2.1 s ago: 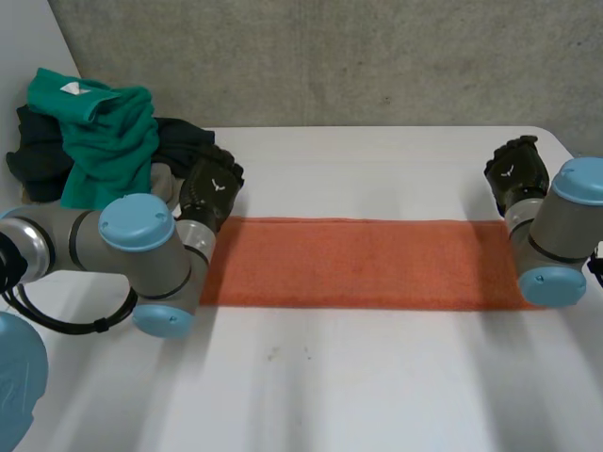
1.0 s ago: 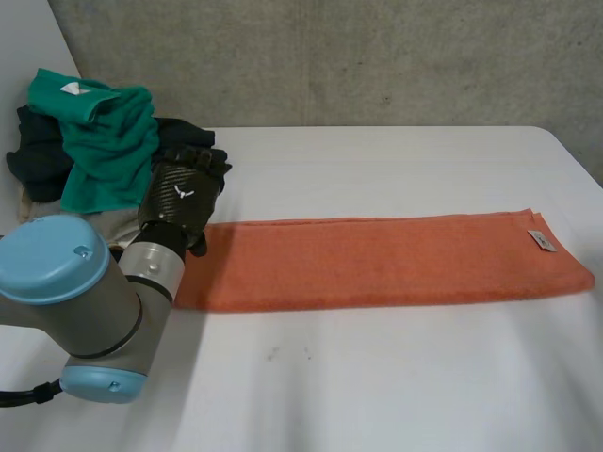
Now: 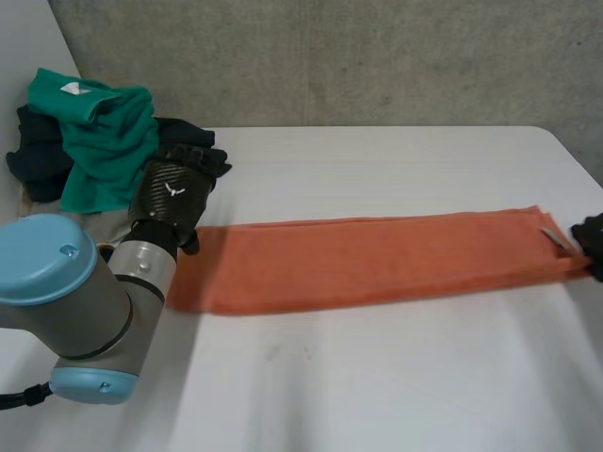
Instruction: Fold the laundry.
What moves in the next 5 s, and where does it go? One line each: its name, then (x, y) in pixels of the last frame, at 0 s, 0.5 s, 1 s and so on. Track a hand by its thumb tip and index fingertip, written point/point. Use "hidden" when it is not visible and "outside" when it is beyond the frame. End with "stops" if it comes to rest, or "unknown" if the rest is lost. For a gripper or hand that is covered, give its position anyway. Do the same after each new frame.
orange towel: (376, 261) (409, 259) (399, 263) (379, 267) (330, 264) (329, 269) (325, 271) (321, 271) (352, 261) (435, 235) (517, 209)
left robot hand: (191, 251)/(227, 167) (188, 244)/(218, 156) (220, 246)/(248, 153) (260, 249)/(288, 153) (231, 234)/(254, 135) (292, 262)/(311, 168) (300, 262)/(329, 167) (294, 255)/(338, 158) (290, 252)/(344, 153) stops
right robot hand: (595, 274)/(576, 237) (497, 196)/(469, 155) (477, 226)/(452, 183) (478, 283)/(459, 239) (318, 287)/(284, 242) (373, 276)/(353, 204) (373, 293)/(360, 216) (361, 316)/(351, 240) (386, 314)/(379, 248) (467, 276)/(461, 230) (548, 238)/(542, 211)

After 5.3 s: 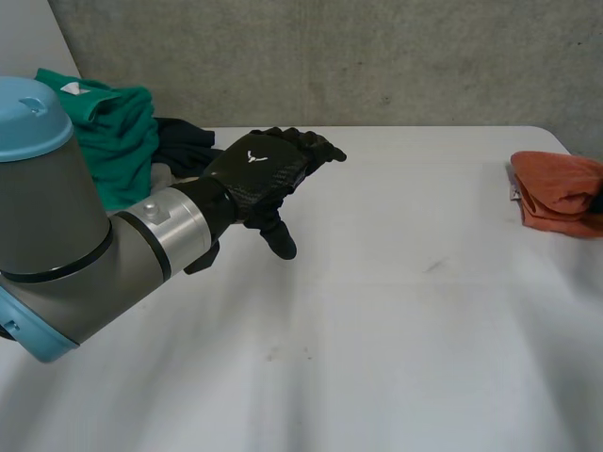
green towel: (101, 138) (101, 138) (101, 138) (101, 138) (101, 138) (103, 139) (264, 222) (364, 275) (360, 273) (373, 266) (367, 249)
left robot hand: (290, 256)/(344, 157) (285, 249)/(336, 150) (110, 110)/(121, 29) (206, 159)/(228, 73) (301, 207)/(336, 116) (124, 128)/(140, 81) (263, 220)/(297, 154) (285, 279)/(321, 196) (273, 311)/(301, 243) (287, 292)/(308, 245) (213, 209)/(227, 172)
right robot hand: (596, 215)/(592, 201) outside (464, 133)/(432, 39) (466, 175)/(436, 84) (468, 217)/(440, 130) (471, 221)/(442, 135) (482, 213)/(457, 126) (466, 259)/(434, 173) (437, 295)/(408, 236) (472, 252)/(445, 207) (556, 227)/(514, 180)

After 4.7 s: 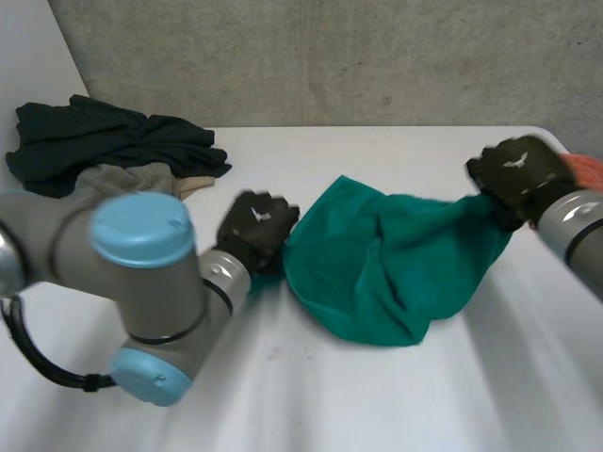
green towel: (382, 261) (373, 272) (380, 305) (357, 252) (309, 125) (344, 233) (345, 233) (351, 232) (352, 235) (339, 177) (331, 157)
left robot hand: (278, 264)/(295, 226) (214, 230)/(227, 197) (212, 253)/(224, 225) (204, 205)/(217, 172) (201, 111)/(212, 75) (222, 229)/(236, 193) (215, 227)/(231, 188) (206, 223)/(224, 184) (198, 241)/(220, 204) (178, 188)/(192, 153) (164, 185)/(178, 147)
right robot hand: (500, 223)/(472, 175) (554, 256)/(503, 199) (503, 300)/(447, 235) (438, 259)/(403, 204) (460, 153)/(436, 104) (476, 239)/(448, 161) (449, 254)/(425, 199) (468, 240)/(451, 217) (511, 252)/(483, 223) (515, 191)/(489, 151) (509, 182)/(485, 134)

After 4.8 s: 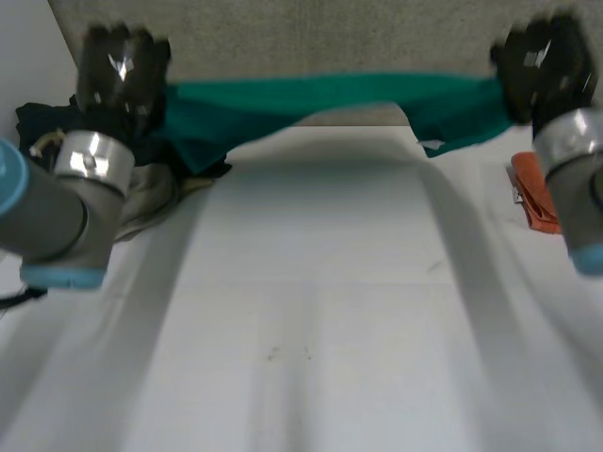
green towel: (328, 111) (335, 227) (337, 226) (355, 281) (360, 189) (338, 159) (336, 261) (345, 294) (348, 270) (349, 266) (392, 270)
left robot hand: (155, 121)/(166, 83) (178, 282)/(196, 242) (161, 293)/(176, 253) (136, 331)/(164, 284) (137, 167)/(157, 124) (160, 170)/(177, 131) (142, 343)/(178, 290) (148, 341)/(187, 281) (191, 237)/(217, 180) (190, 254)/(213, 180) (184, 258)/(207, 175)
right robot hand: (517, 118)/(496, 66) (496, 280)/(469, 235) (509, 269)/(486, 226) (571, 309)/(527, 265) (586, 151)/(558, 114) (539, 142)/(520, 102) (562, 299)/(523, 255) (560, 308)/(521, 255) (501, 227)/(481, 159) (514, 284)/(496, 231) (585, 260)/(566, 226)

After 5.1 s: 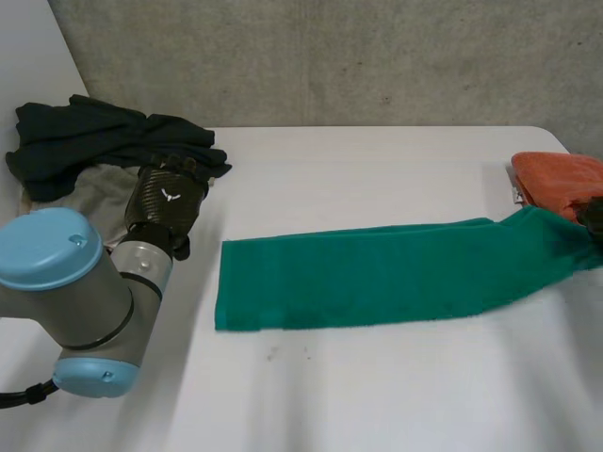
green towel: (403, 271) (336, 278) (310, 281) (312, 280) (313, 283) (313, 288) (313, 292) (309, 289) (304, 286) (300, 273) (297, 252)
left robot hand: (183, 256)/(206, 172) (179, 255)/(202, 166) (252, 289)/(285, 201) (242, 285)/(264, 208) (235, 279)/(250, 201) (266, 288)/(283, 201) (291, 294)/(313, 199) (293, 284)/(331, 189) (295, 274)/(348, 179) (293, 266)/(351, 169) (287, 258)/(343, 158)
right robot hand: (601, 250)/(581, 219) (390, 288)/(342, 236) (371, 319)/(333, 257) (410, 316)/(381, 264) (401, 308)/(373, 254) (378, 304)/(353, 237) (357, 304)/(334, 227) (342, 317)/(318, 243) (327, 329)/(302, 260) (328, 311)/(302, 251) (339, 273)/(312, 226)

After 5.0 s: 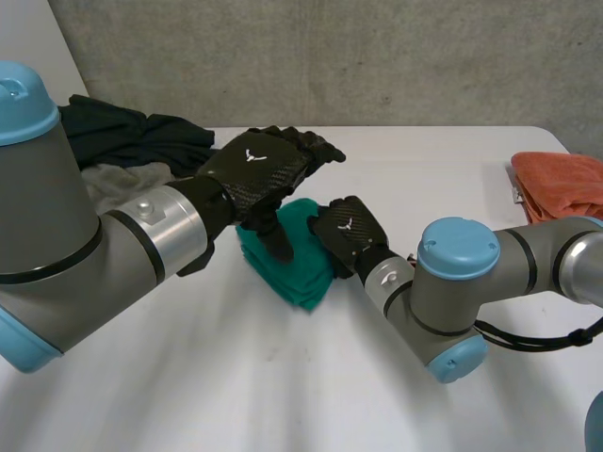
green towel: (297, 252) (298, 243) (483, 126) (567, 137) (574, 174) stops
black cloth: (106, 146) (106, 146) (106, 146) (106, 146) (106, 146) (106, 146) (106, 146) (101, 116) (329, 256) (385, 286) (387, 287)
left robot hand: (287, 258)/(343, 158) (286, 258)/(340, 157) (278, 245)/(330, 140) (276, 241)/(327, 134) (279, 239)/(329, 131) (106, 140)/(135, 59) (65, 149)/(80, 113) (72, 95)/(84, 61) (283, 217)/(327, 151) (265, 273)/(290, 184) (279, 303)/(297, 249)
right robot hand: (339, 273)/(312, 226) (335, 267)/(308, 226) (514, 145)/(497, 105) (596, 154)/(588, 116) outside (416, 128)/(398, 18) (412, 247)/(379, 159) (421, 268)/(389, 185) (454, 247)/(433, 163) (457, 268)/(422, 193) (435, 293)/(401, 240)

